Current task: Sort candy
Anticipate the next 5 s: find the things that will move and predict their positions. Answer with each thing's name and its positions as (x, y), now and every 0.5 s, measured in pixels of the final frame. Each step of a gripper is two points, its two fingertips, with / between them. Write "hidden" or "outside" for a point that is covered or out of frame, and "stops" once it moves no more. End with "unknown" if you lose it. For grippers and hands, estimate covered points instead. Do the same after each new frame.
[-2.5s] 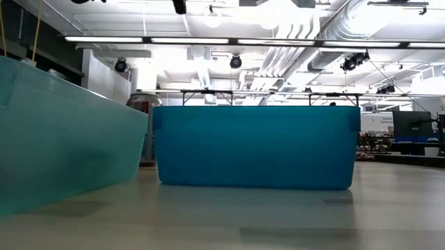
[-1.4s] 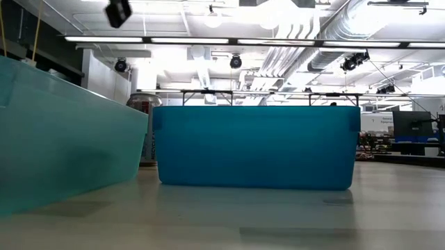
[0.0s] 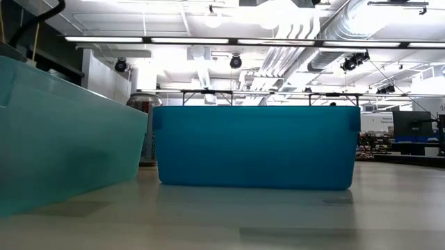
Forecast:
robot's left gripper: outside outside (87, 37)/(73, 13) outside outside outside outside outside outside outside outside
robot's right gripper: outside outside outside outside outside (264, 41)/(279, 51) (323, 108)/(340, 106) (341, 152)/(356, 146) (343, 159)/(348, 158) (316, 112)/(316, 112) (247, 57)/(247, 57)

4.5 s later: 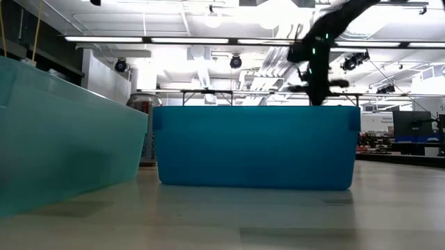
robot's left gripper: outside outside outside outside outside outside outside (16, 113)/(10, 112) outside outside (131, 12)/outside
robot's right gripper: (316, 112)/(316, 112) (247, 57)/(247, 57) outside outside outside outside outside outside outside stops

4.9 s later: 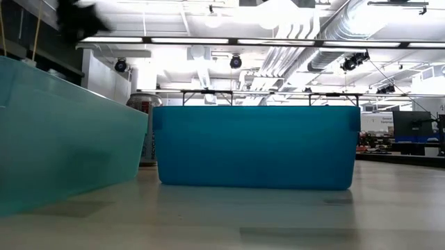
white wrapped candy: hidden hidden hidden hidden hidden hidden hidden hidden hidden (291, 83) (286, 94)
robot's left gripper: (110, 33)/(105, 1) outside outside (154, 9)/outside (153, 18)/(156, 0) (153, 19)/(156, 2) (150, 26)/(154, 9) (150, 26)/(154, 9) (150, 26)/(154, 9) (152, 22)/(156, 4) (152, 22)/(156, 4)
robot's right gripper: outside outside outside/(233, 2) (283, 64)/(300, 64) (312, 109)/(330, 109) (312, 145)/(334, 150) (303, 148)/(322, 157) (313, 152)/(326, 157) (315, 137)/(315, 137) (300, 77)/(300, 77) (280, 87)/(280, 87)

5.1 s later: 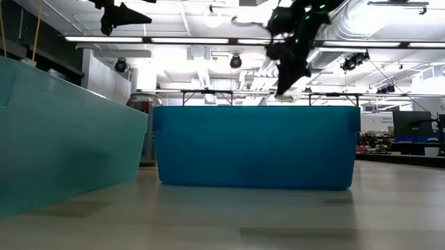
robot's left gripper: (152, 22)/(156, 4) (152, 22)/(156, 4) (152, 22)/(156, 4) (152, 22)/(156, 4) (150, 26)/(155, 9) (150, 27)/(155, 10) (150, 30)/(157, 14) (156, 85)/(168, 81) (115, 127)/(130, 131) (114, 145)/(131, 146) (110, 151)/(126, 151)
robot's right gripper: (279, 94)/(279, 94) (284, 132)/(284, 132) (279, 148)/(279, 148) (280, 148)/(277, 148) (271, 105)/(267, 107) (243, 46)/(244, 55) (246, 42)/(247, 52) (262, 35)/(264, 45) stops

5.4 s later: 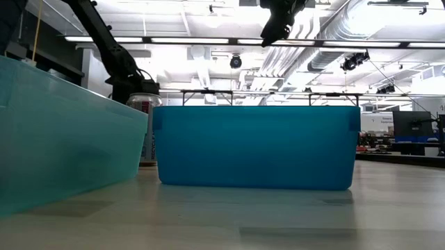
dark wrapped candy bar: hidden hidden hidden (148, 10) hidden hidden (228, 4) (266, 77) hidden hidden hidden
robot's left gripper: (111, 152)/(126, 151) (109, 156)/(118, 156) (124, 132)/(124, 132) (140, 48)/(140, 48) outside outside (234, 11)/(234, 10) (257, 93)/(258, 91) (248, 90)/(252, 76) outside outside
robot's right gripper: (263, 37)/(263, 46) (262, 37)/(264, 46) (262, 37)/(264, 46) (260, 36)/(262, 45) outside/(249, 7) outside outside (328, 12)/(331, 27) (321, 25)/(326, 46) outside outside/(252, 8)

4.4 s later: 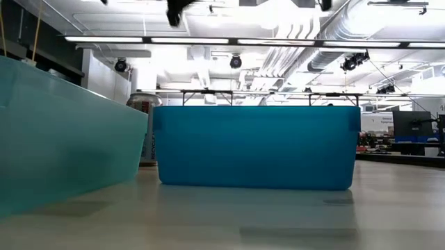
robot's right gripper: outside outside/(251, 4) (274, 34)/(287, 42) (315, 85)/(330, 88) (322, 135)/(337, 135) (327, 159)/(344, 159) (334, 163)/(338, 163) (330, 123)/(330, 123) (288, 64)/(288, 64) outside outside

